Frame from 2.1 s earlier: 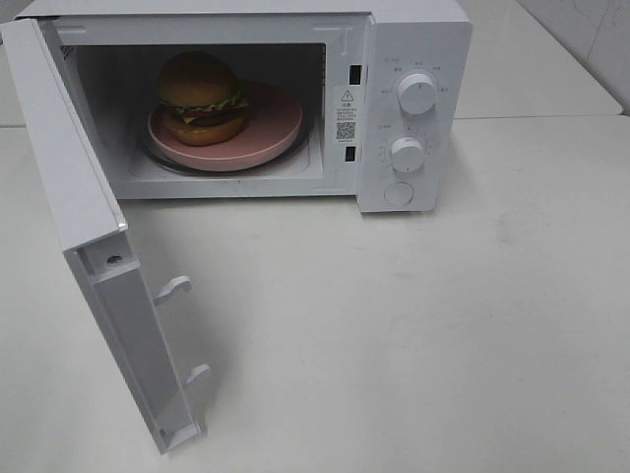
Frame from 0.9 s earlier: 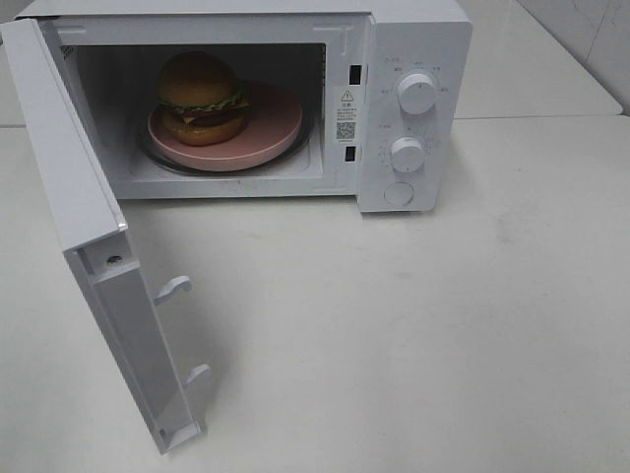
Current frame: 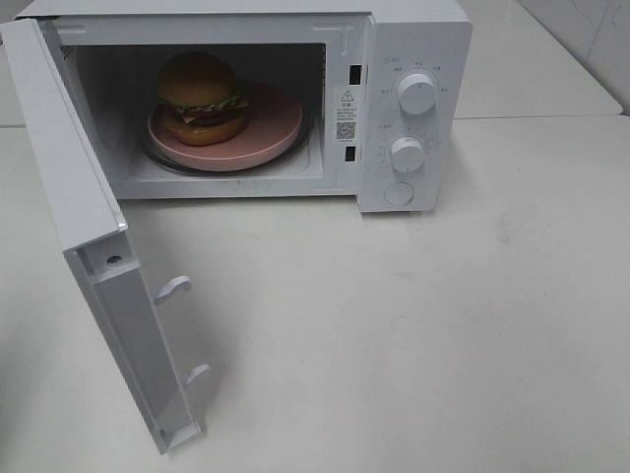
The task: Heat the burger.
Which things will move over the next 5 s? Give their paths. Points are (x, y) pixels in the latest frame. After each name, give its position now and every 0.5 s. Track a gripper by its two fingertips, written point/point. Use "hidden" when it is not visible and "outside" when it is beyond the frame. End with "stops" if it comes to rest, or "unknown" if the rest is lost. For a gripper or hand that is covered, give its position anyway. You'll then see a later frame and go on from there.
white microwave door: (100, 227) (100, 227) (100, 227) (112, 223) (172, 173) (202, 133) (203, 122) (204, 118) stops
left gripper: outside outside outside (45, 154)/(52, 162) (108, 144)/(114, 152) (184, 122)/(192, 128) (233, 110)/(241, 114) (272, 104)/(280, 109) (294, 114)/(302, 118) (295, 154)/(304, 158) (282, 275)/(292, 268)

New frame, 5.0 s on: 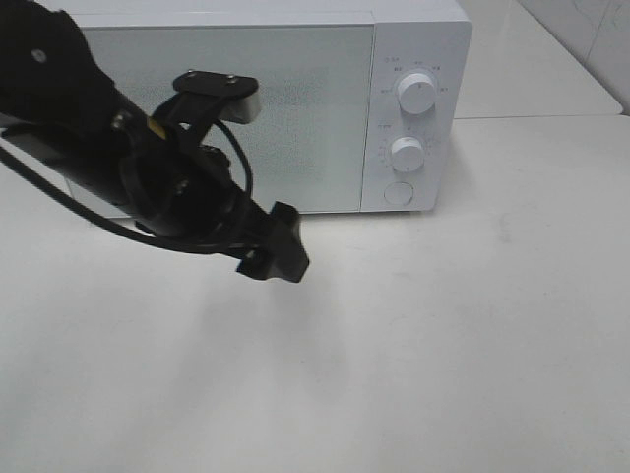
left gripper: (293, 274)/(303, 268) (156, 283)/(167, 272) outside outside outside outside outside outside outside outside outside

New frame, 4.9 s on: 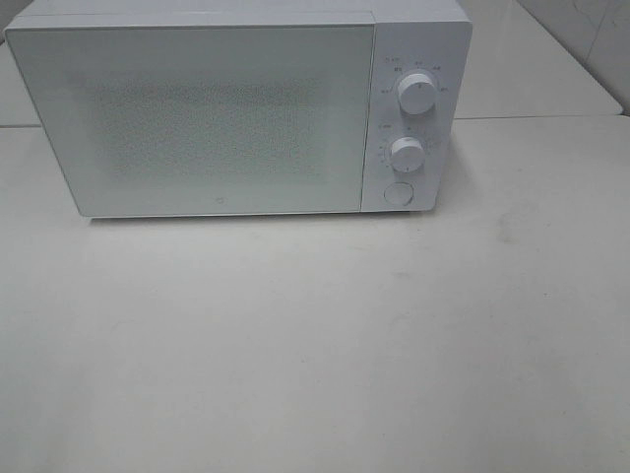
right gripper: outside outside outside (597, 61)/(603, 52) (570, 104)/(577, 97) (491, 135)/(499, 129) (432, 180)/(449, 178) (396, 166)/(450, 172) (385, 156)/(446, 159) (374, 145)/(442, 146) (381, 148)/(434, 149)

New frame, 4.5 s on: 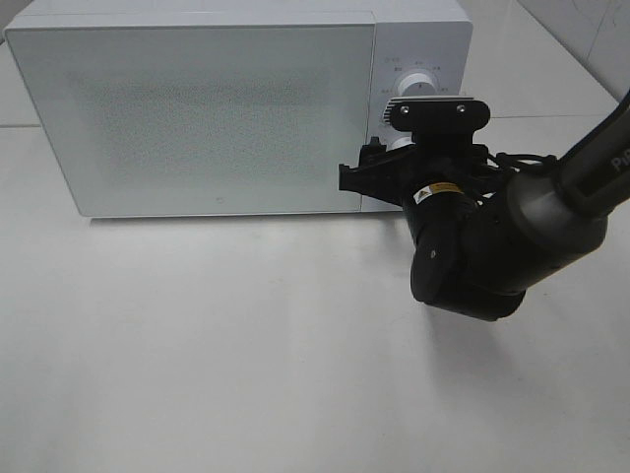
right gripper: (374, 145)/(442, 146) (381, 148)/(434, 149) (388, 151)/(426, 153) (390, 152)/(424, 154) (392, 147)/(423, 158) (398, 141)/(418, 166) (404, 139)/(412, 169) (408, 139)/(406, 170) (411, 139)/(401, 171) (413, 139)/(397, 171) (415, 135)/(396, 180)

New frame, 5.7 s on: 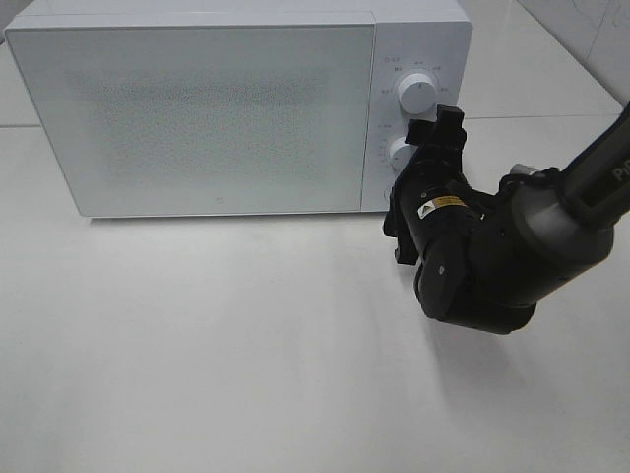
right gripper: (416, 129)/(395, 193) (384, 150)/(399, 216) (376, 197)/(408, 232) (412, 248)/(442, 254) (491, 279)/(509, 292) outside outside outside outside outside outside

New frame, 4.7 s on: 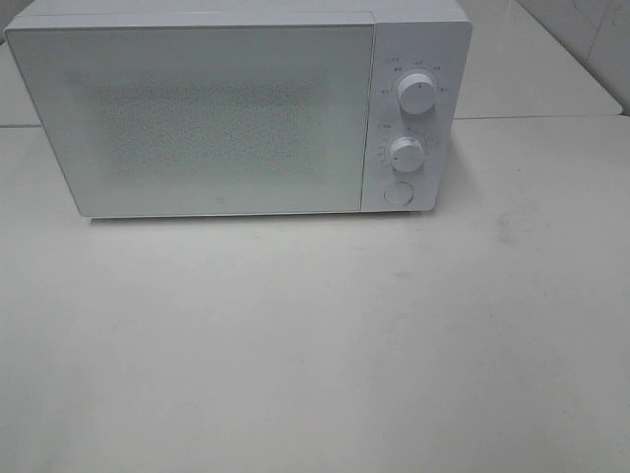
right gripper: outside outside (560, 103)/(565, 91) (536, 118)/(542, 108) (481, 159)/(488, 150) (436, 187)/(443, 181) (401, 210)/(409, 208) (414, 204)/(420, 206) (427, 199)/(431, 205) (434, 202)/(437, 210) (441, 208)/(443, 216)

